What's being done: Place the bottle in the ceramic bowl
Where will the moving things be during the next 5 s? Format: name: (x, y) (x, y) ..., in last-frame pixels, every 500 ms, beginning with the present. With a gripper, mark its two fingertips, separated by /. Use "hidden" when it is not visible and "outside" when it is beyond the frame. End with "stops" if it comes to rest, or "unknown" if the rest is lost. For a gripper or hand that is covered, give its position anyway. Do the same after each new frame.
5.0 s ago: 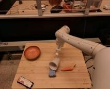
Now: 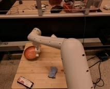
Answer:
clear plastic bottle with white cap: (37, 50) (37, 50) (36, 50) (36, 50) (35, 50) (35, 50) (34, 50) (32, 51) (32, 51) (33, 52) (32, 53)
robot's right gripper: (39, 46)/(38, 46) (39, 47)/(38, 47) (38, 47)/(38, 47) (38, 47)/(38, 47) (39, 47)/(37, 47) (36, 46)/(35, 46) (34, 46)/(33, 46) (32, 47)/(31, 48) (33, 48)/(29, 50) (37, 47)/(28, 50) (39, 47)/(29, 51)

